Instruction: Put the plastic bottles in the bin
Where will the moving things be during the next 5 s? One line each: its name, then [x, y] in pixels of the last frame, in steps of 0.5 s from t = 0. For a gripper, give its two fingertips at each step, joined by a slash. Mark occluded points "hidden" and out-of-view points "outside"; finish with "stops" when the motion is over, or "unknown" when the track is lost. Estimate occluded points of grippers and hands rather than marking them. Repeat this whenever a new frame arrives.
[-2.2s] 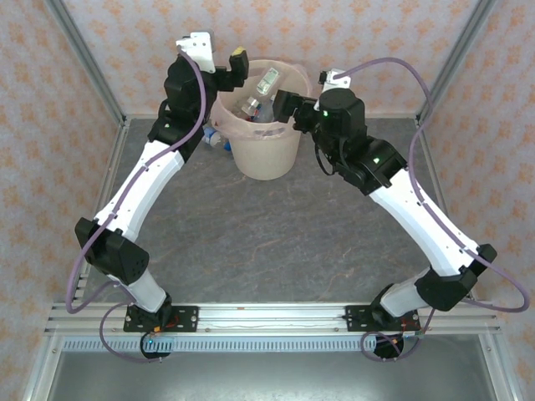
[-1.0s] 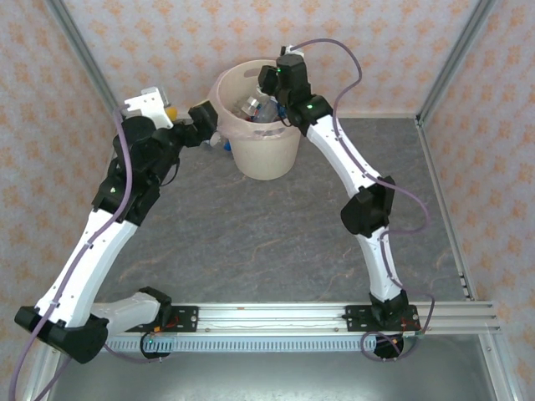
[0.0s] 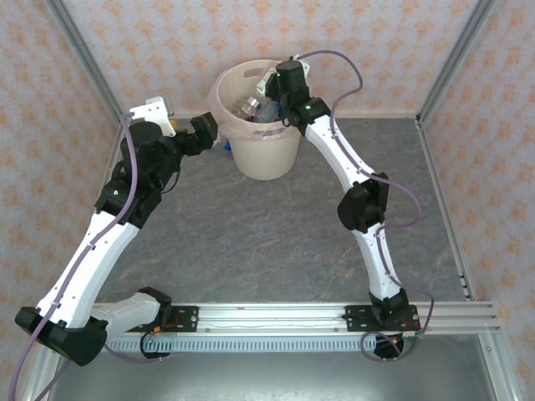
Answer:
clear plastic bottle with blue cap: [215, 139] [215, 139] [215, 139] [215, 139] [215, 139] [215, 139] [215, 139] [215, 139] [215, 139] [211, 143] [205, 149]
robot's left gripper: [175, 122]/[207, 114] [182, 121]/[215, 113] [190, 120]/[222, 113] [185, 120]/[217, 113] [184, 122]/[215, 115] [176, 125]/[208, 117] [170, 127]/[200, 115] [168, 137]/[188, 120] [177, 122]/[192, 105] [186, 134]/[202, 118] [191, 146]/[207, 133]
robot's right gripper: [272, 81]/[278, 84] [270, 68]/[277, 72] [270, 58]/[276, 61] [273, 74]/[280, 78] [269, 52]/[275, 55] [268, 71]/[274, 74] [272, 43]/[283, 49] [278, 37]/[309, 49] [292, 61]/[325, 73] [303, 74]/[337, 87] [304, 73]/[338, 87]

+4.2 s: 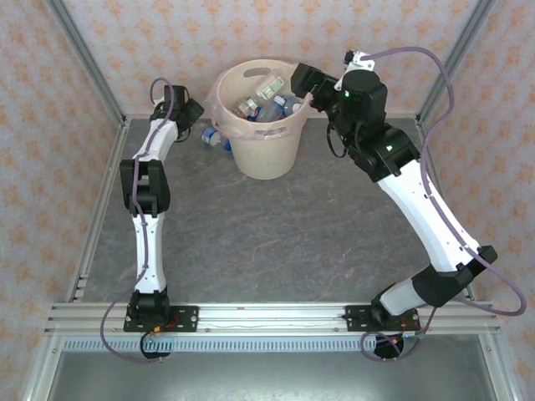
clear plastic bottle with blue cap: [215, 139] [208, 145] [202, 151] [196, 158] [191, 146] [199, 124] [228, 113] [261, 107] [272, 110] stops
robot's left gripper: [179, 127]/[194, 110] [193, 138]/[209, 124] [188, 150]/[202, 141] [181, 155]/[193, 149] [173, 138]/[185, 130] [181, 98]/[196, 91] [209, 73]/[228, 74] [244, 60]/[261, 68] [263, 65]/[281, 79] [259, 59]/[289, 78] [208, 61]/[250, 65]
robot's right gripper: [302, 69]/[336, 82] [304, 74]/[338, 87] [305, 79]/[339, 92] [316, 87]/[349, 99] [326, 95]/[358, 107] [331, 98]/[363, 108] [333, 106]/[365, 116] [335, 105]/[368, 116] [332, 109]/[365, 120] [330, 112]/[362, 123] [346, 129]/[378, 140]

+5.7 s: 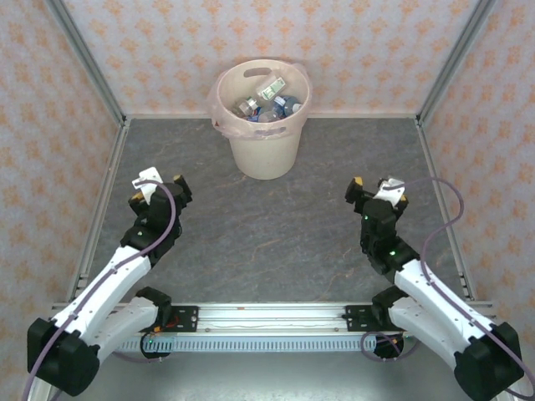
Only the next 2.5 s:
robot's left gripper: [143, 193]/[174, 179] [146, 196]/[175, 182] [138, 177]/[166, 163] [142, 174]/[171, 162] [145, 196]/[174, 187] [143, 191]/[173, 181]
robot's right gripper: [361, 179]/[393, 191] [377, 189]/[406, 201] [368, 179]/[397, 189] stops

